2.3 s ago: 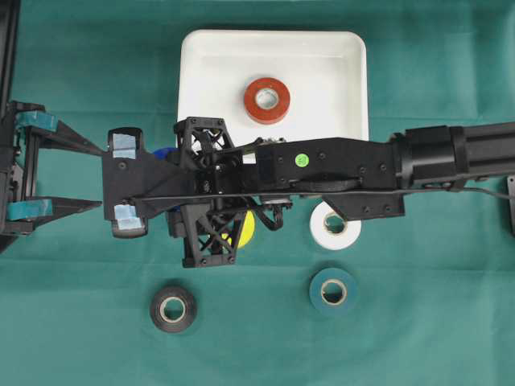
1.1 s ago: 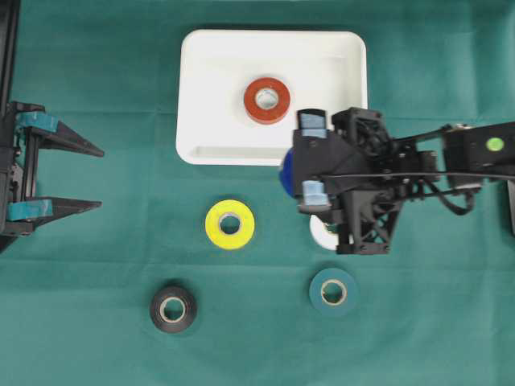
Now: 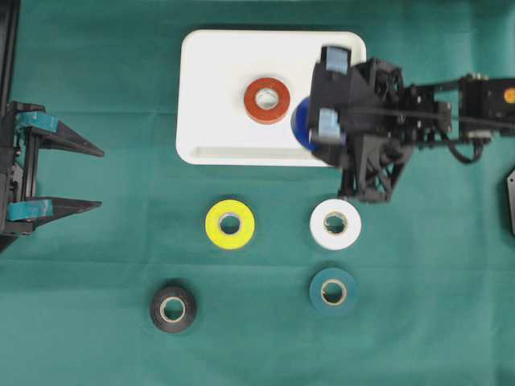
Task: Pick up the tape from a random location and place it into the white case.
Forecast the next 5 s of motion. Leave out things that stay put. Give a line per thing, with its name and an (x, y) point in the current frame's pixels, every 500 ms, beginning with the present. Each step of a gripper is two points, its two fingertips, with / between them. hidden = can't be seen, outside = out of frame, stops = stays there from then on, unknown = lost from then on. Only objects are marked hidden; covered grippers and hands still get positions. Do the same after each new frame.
blue tape roll: (320, 123) (328, 85) (333, 60) (333, 60) (332, 62) (329, 68) (324, 89) (319, 109) (320, 113) stops
right gripper: (324, 96)/(315, 150) (334, 59)/(319, 112) (341, 35)/(323, 86) (341, 35)/(323, 86) (340, 37)/(322, 88) (337, 43)/(319, 93) (331, 65)/(315, 112) (326, 86)/(311, 131) (327, 90)/(311, 135) (328, 91)/(311, 137) (330, 76)/(314, 128)

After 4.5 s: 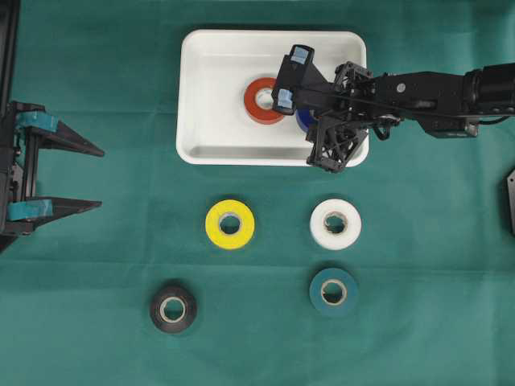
left gripper: (105, 154)/(102, 204) (105, 154)/(102, 204) (105, 154)/(102, 204) (105, 154)/(102, 204) (105, 154)/(102, 204) (104, 154)/(102, 204) (104, 154)/(101, 203) (103, 164)/(98, 215) (102, 175)/(95, 226) (108, 193)/(97, 244) (119, 216)/(103, 267)
right gripper: (327, 91)/(311, 138) (330, 76)/(314, 128) (338, 57)/(321, 111) (329, 87)/(317, 141) (330, 121)/(322, 175) (366, 126)/(361, 180) (429, 120)/(425, 175) (428, 129)/(426, 182) (426, 137)/(425, 189) stops

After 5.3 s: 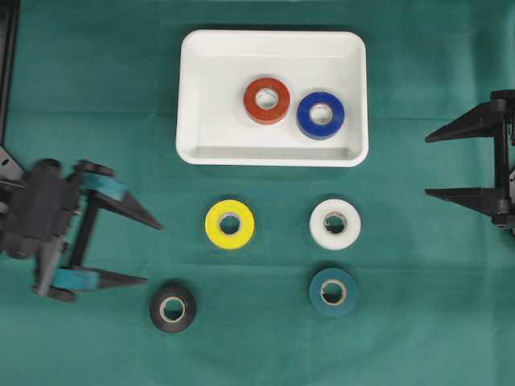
left gripper: (162, 228)/(148, 281) (268, 255)/(255, 312) (354, 273)/(342, 332) (355, 267)/(344, 328) (356, 262)/(344, 326) (356, 263)/(344, 327) (354, 264)/(342, 327) (346, 265)/(334, 326) (341, 267)/(330, 326) (339, 268)/(329, 322) (338, 269)/(328, 318)

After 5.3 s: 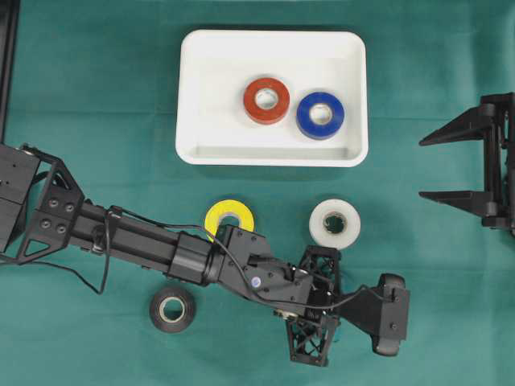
teal tape roll: (333, 292) (334, 294) (335, 296) (336, 298) (338, 300) (340, 302) (341, 304) (319, 304) (296, 304) hidden hidden
left gripper: (337, 269)/(328, 315) (338, 271)/(329, 318) (339, 273)/(330, 320) (340, 275)/(332, 322) (342, 276)/(333, 325) (344, 276)/(335, 328) (346, 277)/(336, 331) (324, 277)/(314, 331) (301, 277)/(290, 331) (270, 273)/(258, 325) (233, 265)/(221, 316)

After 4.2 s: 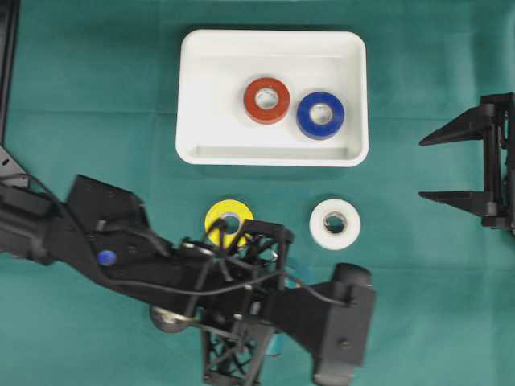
teal tape roll: (286, 304) hidden hidden hidden hidden (232, 80) (230, 79) (229, 78) (229, 83) (228, 111) (222, 117)
left gripper: (292, 277)/(281, 330) (255, 270)/(243, 321) (218, 262)/(205, 312) (215, 216)/(207, 265) (220, 143)/(221, 192) (224, 71)/(236, 118) (223, 55)/(237, 103) (222, 55)/(236, 103) (222, 60)/(236, 107) (220, 89)/(237, 133) (213, 95)/(232, 138)

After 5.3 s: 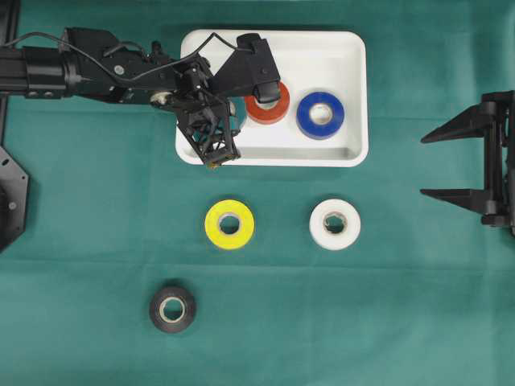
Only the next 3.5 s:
left gripper: (213, 93)/(233, 140) (213, 85)/(238, 145) (217, 77)/(241, 136) (220, 69)/(243, 127) (224, 78)/(242, 138) (247, 158)/(248, 221) (239, 171)/(238, 231) (229, 171)/(229, 228)

